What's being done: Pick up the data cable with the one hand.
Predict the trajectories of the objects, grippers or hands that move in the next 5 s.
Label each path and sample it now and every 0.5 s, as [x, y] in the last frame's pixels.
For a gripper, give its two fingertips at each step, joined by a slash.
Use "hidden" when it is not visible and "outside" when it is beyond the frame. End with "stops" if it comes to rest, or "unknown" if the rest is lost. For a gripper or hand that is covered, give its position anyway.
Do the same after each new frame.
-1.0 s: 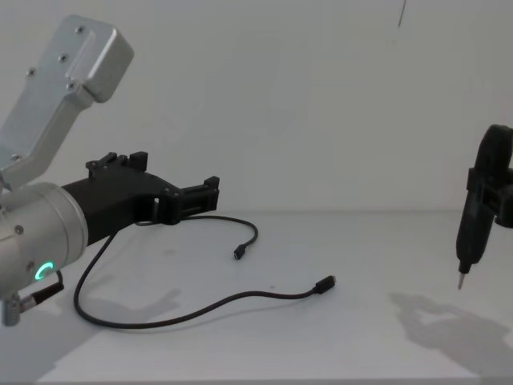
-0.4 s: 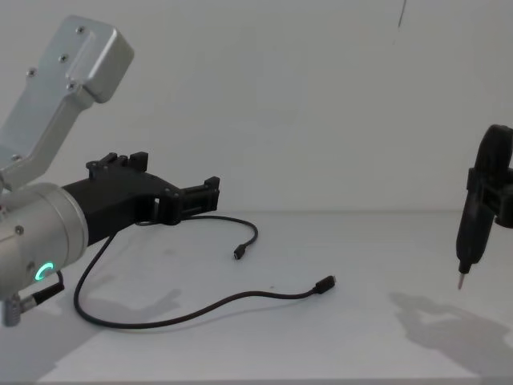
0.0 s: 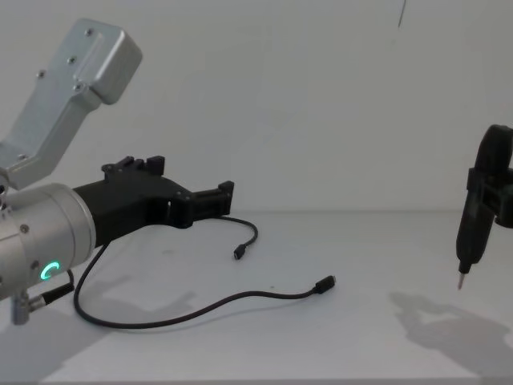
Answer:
black data cable: [196, 271] [196, 271] [196, 271] [196, 271] [196, 271] [196, 272] [196, 272] [196, 272] [196, 269] [195, 261] [181, 261]
left gripper: [158, 165]/[228, 190] [198, 190]/[261, 221] [236, 251]/[286, 292] [233, 261]/[279, 302] [235, 269]/[275, 308] [242, 276]/[275, 307] [249, 283]/[275, 306] [257, 289]/[270, 301] [261, 284]/[267, 289] [254, 258]/[258, 263] [233, 245]/[237, 252]

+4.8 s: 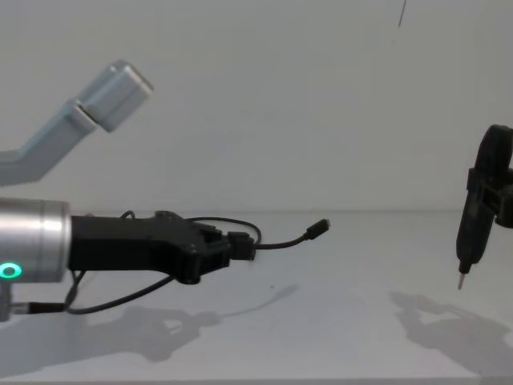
black data cable: [191, 257] [168, 265] [175, 278] [178, 283] stops
black voltage tester pen: [483, 200] [483, 200] [483, 200] [478, 198] [461, 200] [452, 184] [443, 159] [428, 152] [414, 154] [423, 154] [421, 149]
left gripper: [243, 242]/[248, 249] [218, 249]/[221, 257] [230, 264]/[233, 272] [235, 270]/[238, 278] stops
right gripper: [475, 182]/[492, 176] [475, 182]/[492, 176] [475, 182]/[492, 176] [471, 178]/[489, 173] [460, 174]/[478, 172] [456, 153]/[473, 154] [449, 128]/[466, 130] [434, 120]/[451, 123] [420, 123]/[437, 125] [428, 124]/[445, 127] [425, 120]/[442, 122]

